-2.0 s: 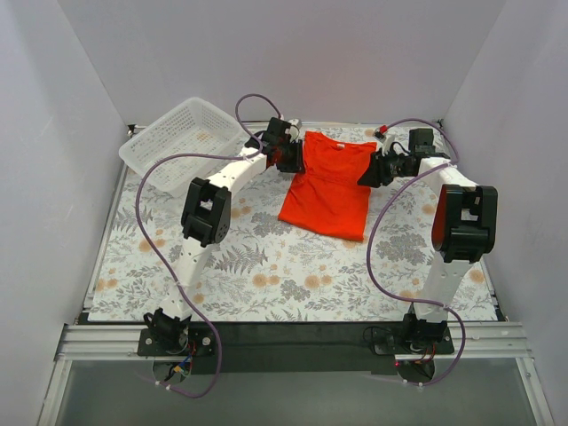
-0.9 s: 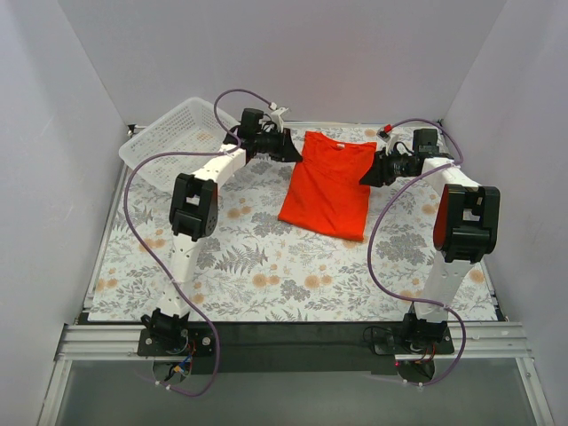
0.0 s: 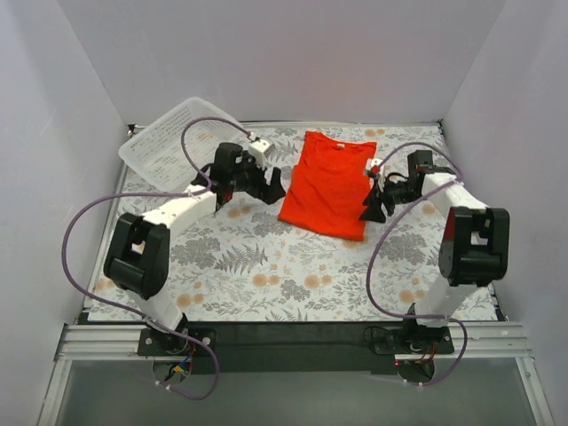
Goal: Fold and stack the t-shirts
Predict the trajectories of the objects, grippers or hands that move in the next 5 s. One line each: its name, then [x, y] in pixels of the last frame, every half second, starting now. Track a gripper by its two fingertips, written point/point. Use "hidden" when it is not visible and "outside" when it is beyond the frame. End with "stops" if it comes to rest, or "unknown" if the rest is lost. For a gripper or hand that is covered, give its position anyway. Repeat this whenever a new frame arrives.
red t-shirt: [329, 186] [329, 186] [329, 186] [327, 188] [321, 213] [315, 242] [314, 231] [310, 220] [307, 206] [311, 196] [319, 186]
robot's left gripper: [272, 194]/[289, 189] [276, 228]/[288, 241] [280, 217]/[290, 232] [286, 227]/[286, 227] [295, 271]/[295, 271] [293, 307]/[293, 307] [283, 257]/[283, 257] [275, 219]/[275, 219] [274, 197]/[274, 197] [281, 179]/[281, 179] [292, 170]/[292, 170]
robot's right gripper: [358, 217]/[362, 205] [349, 248]/[348, 230] [351, 243]/[350, 227] [354, 244]/[354, 229] [361, 251]/[361, 251] [372, 281]/[372, 281] [351, 226]/[351, 226] [336, 195]/[336, 195] [334, 179]/[334, 179] [344, 177]/[344, 177] [352, 163]/[352, 163]

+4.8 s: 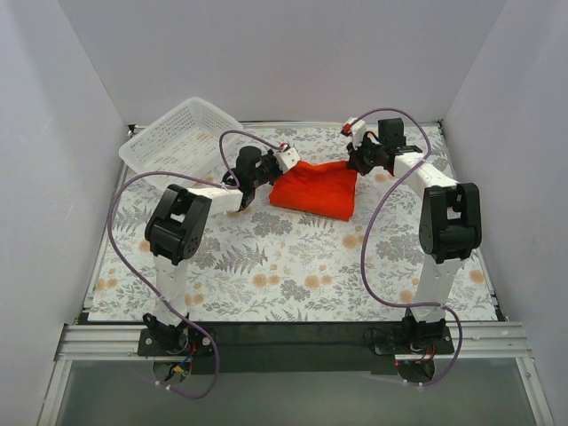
robot's left gripper: [289, 168]/[289, 168] [294, 163]/[294, 163] [298, 158]/[298, 158] [295, 153]/[303, 157] [280, 139]/[303, 139] [302, 175]/[314, 168] [300, 193]/[312, 185] [303, 179]/[315, 170] [307, 156]/[317, 144] [305, 162]/[314, 149] [303, 158]/[312, 144]
robot's right gripper: [349, 163]/[349, 163] [354, 161]/[354, 161] [358, 168]/[358, 168] [359, 165]/[365, 162] [355, 162]/[360, 159] [333, 175]/[334, 174] [354, 171]/[354, 171] [365, 163]/[366, 163] [330, 188]/[330, 188] [337, 203]/[337, 203] [342, 208]/[342, 208]

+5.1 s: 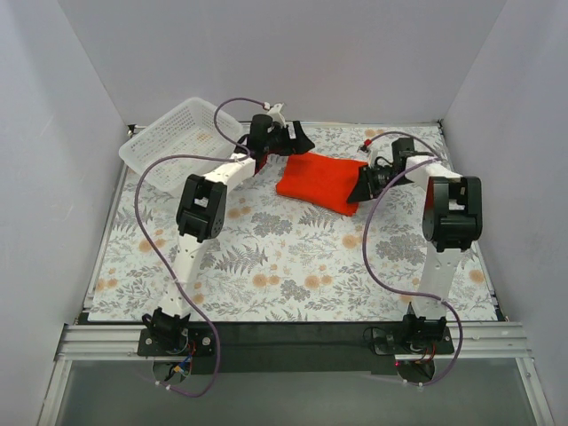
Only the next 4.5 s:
red t-shirt: [322, 182] [321, 181] [321, 181] [339, 179] [374, 174] [392, 171] [399, 170] stops
robot's left gripper: [302, 149]/[313, 135] [255, 133]/[269, 118] [224, 213]/[237, 199] [221, 225]/[232, 209] [221, 231]/[232, 215] [221, 232]/[232, 216] [220, 233]/[230, 218] [223, 236]/[234, 222] stops
robot's right gripper: [347, 201]/[349, 200] [353, 191]/[373, 187] [349, 185]/[357, 185] [366, 185]/[366, 185] [420, 171]/[420, 171] [434, 167]/[447, 163] [385, 164]/[388, 162] [372, 182]/[374, 182] [377, 179]/[379, 178] [391, 186]/[393, 186]

